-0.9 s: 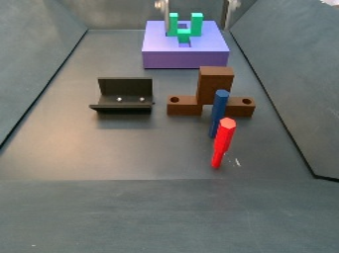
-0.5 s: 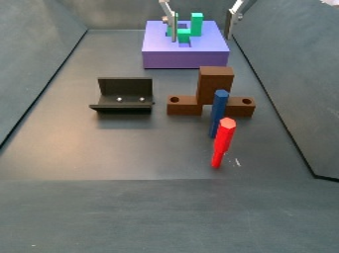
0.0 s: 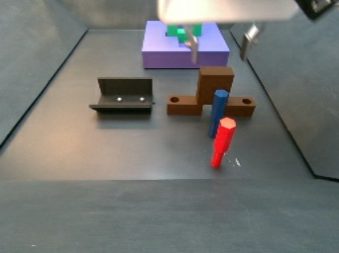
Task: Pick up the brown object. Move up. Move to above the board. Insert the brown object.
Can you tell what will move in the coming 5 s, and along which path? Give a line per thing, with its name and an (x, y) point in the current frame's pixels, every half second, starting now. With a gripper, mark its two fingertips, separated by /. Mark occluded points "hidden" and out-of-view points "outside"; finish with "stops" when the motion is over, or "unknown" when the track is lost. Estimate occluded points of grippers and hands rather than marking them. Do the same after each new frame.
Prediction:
brown T-shaped block with two holes: (212, 95) (212, 95) (212, 95) (213, 94) (217, 93) (219, 86) (221, 78) (228, 50) (230, 7) hidden hidden
gripper: (194, 60)/(239, 59) (194, 66)/(238, 65) (195, 79)/(237, 78) (204, 86)/(229, 85) (209, 86)/(228, 85) (209, 86)/(227, 85) (208, 86)/(227, 86) (211, 50)/(233, 50) outside outside outside

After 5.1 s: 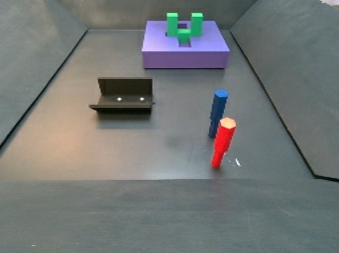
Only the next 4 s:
brown T-shaped block with two holes: hidden (206, 2) (202, 2) (196, 4) (190, 5) (183, 7) (184, 13) (184, 19) (184, 23)
gripper: outside outside outside outside outside outside outside outside/(183, 3) (183, 8)/(183, 12)

